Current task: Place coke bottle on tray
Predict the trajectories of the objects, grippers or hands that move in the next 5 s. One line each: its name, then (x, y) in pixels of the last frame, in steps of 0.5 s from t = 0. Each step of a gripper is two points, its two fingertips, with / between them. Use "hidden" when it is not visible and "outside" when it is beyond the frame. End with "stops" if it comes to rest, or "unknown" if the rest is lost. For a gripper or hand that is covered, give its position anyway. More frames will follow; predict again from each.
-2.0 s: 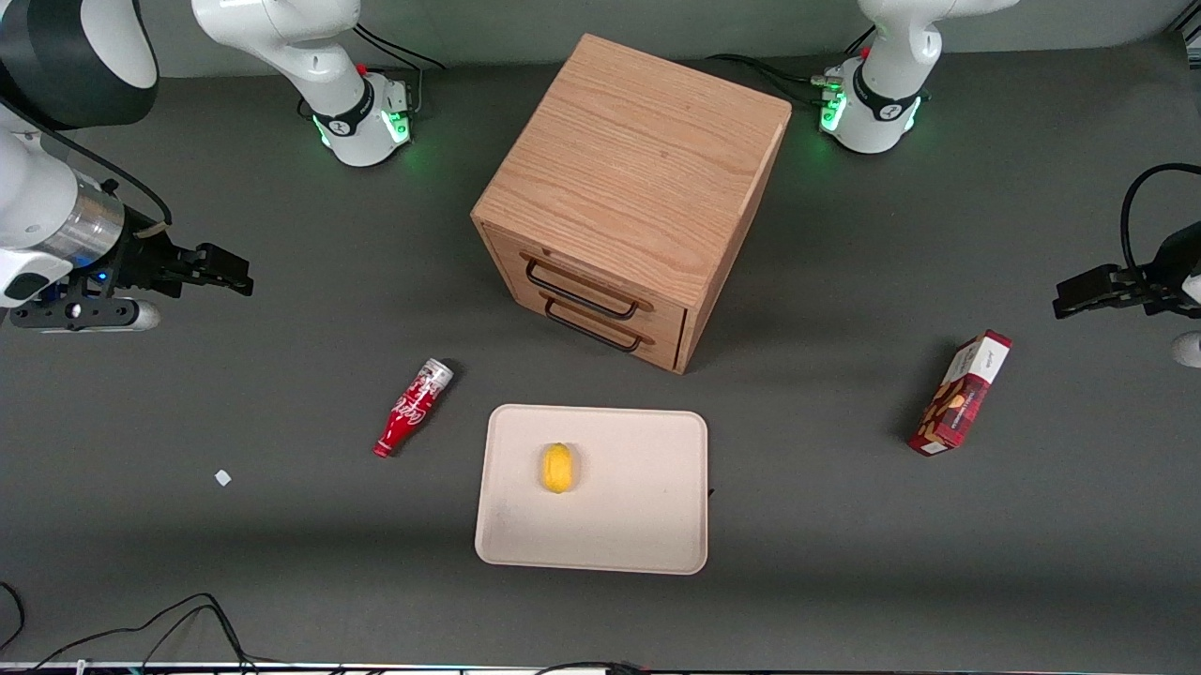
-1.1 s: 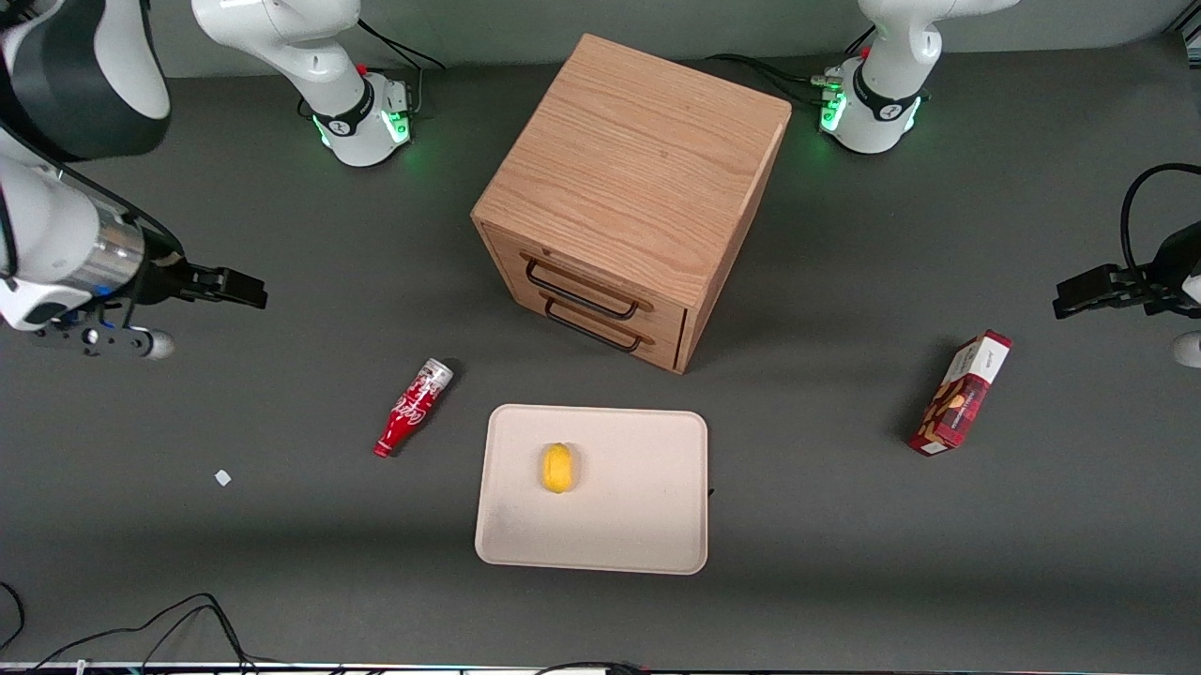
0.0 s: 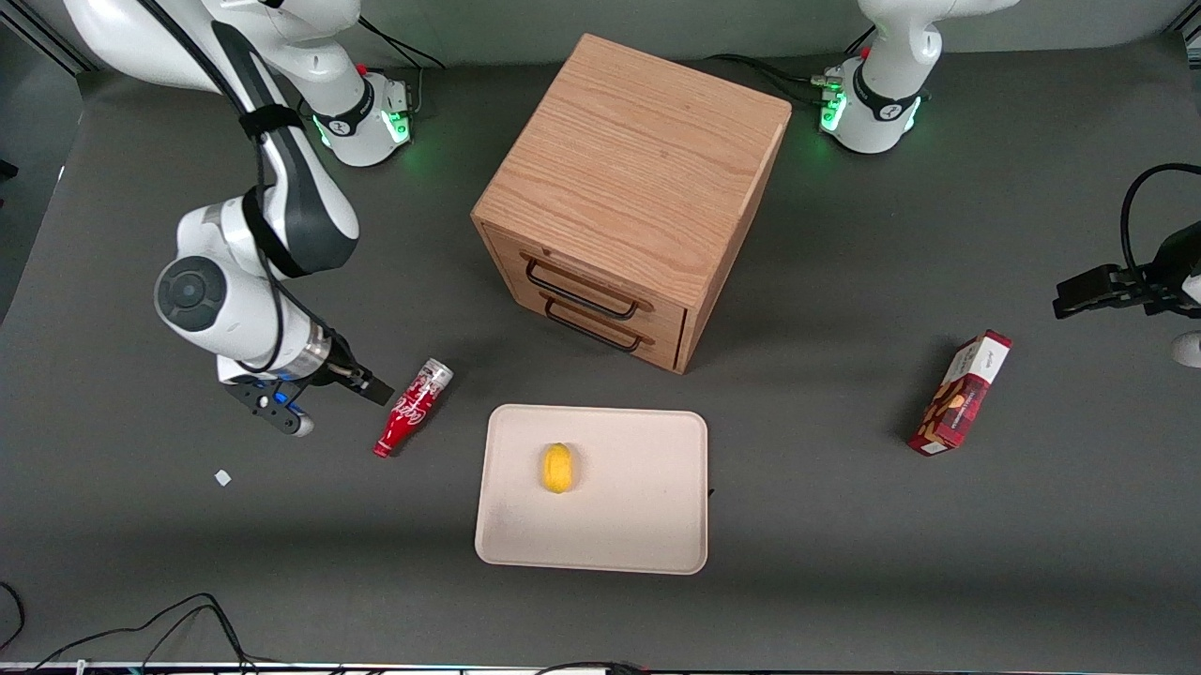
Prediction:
red coke bottle: (415, 407) (415, 407) (415, 407) (415, 407) (415, 407) (416, 408) (405, 404) (367, 382) (293, 340) (294, 348) (392, 406)
gripper: (345, 366)/(387, 395) (377, 373)/(414, 402) (397, 380)/(431, 408) (401, 387)/(435, 416) (403, 392)/(436, 421) (410, 401)/(429, 418) (409, 402)/(428, 419) (363, 381)/(387, 399) (279, 325)/(310, 342) (258, 329)/(291, 345) (388, 403)/(422, 411)

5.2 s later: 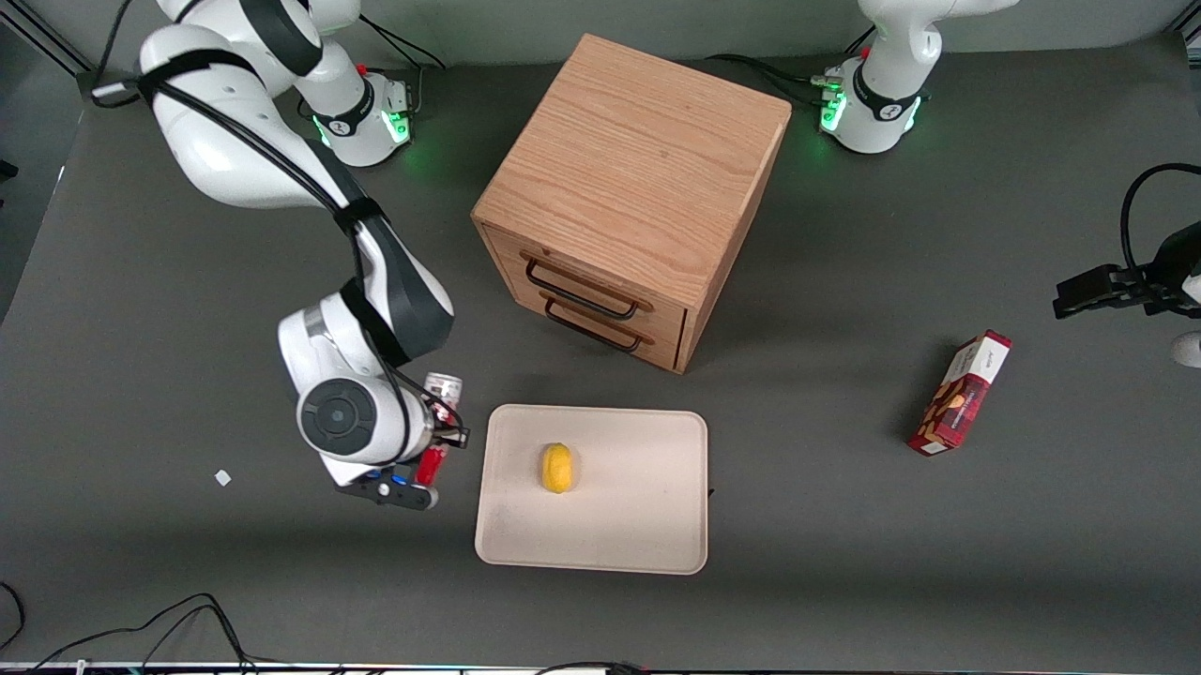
red coke bottle: (435, 429) (471, 465) (490, 478) stops
gripper: (421, 428)/(453, 436) (459, 461)/(489, 465) (470, 469)/(501, 470) (474, 472)/(503, 473) (463, 476)/(513, 478) (462, 476)/(513, 478) (462, 478)/(513, 480) (435, 458)/(490, 464) (339, 362)/(398, 363) (224, 307)/(290, 304) (201, 304)/(270, 302)

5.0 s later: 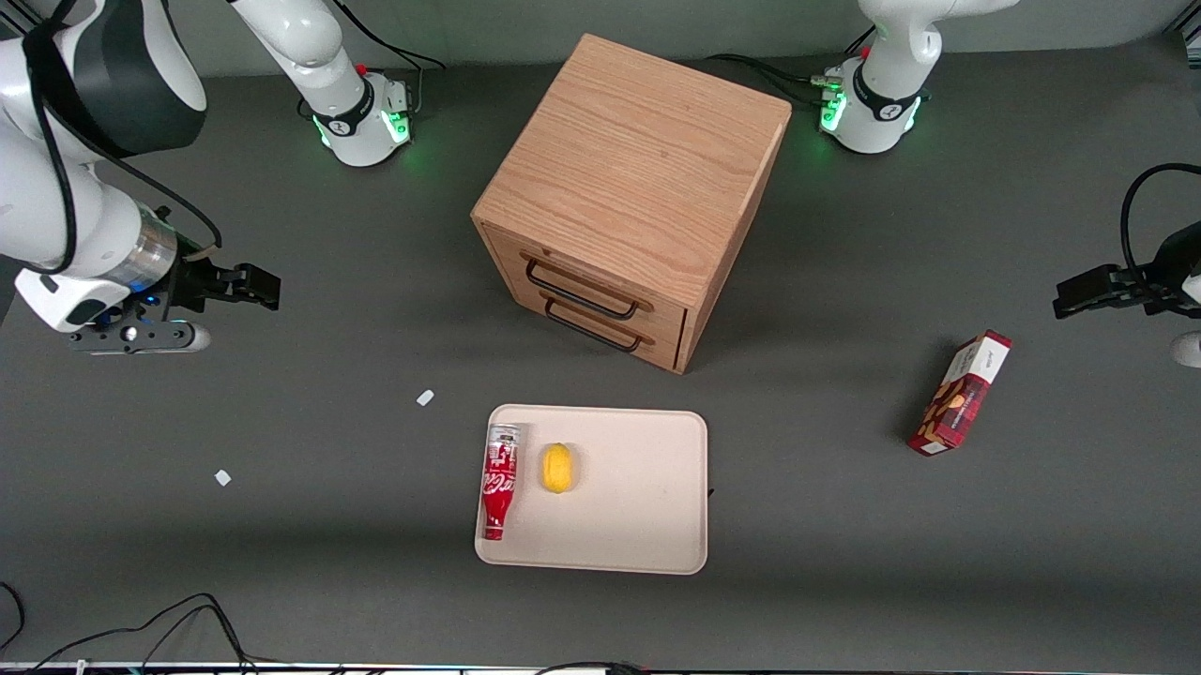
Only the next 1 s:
gripper: (204, 305)/(272, 303) (184, 292)/(253, 292) (169, 267)/(239, 265)

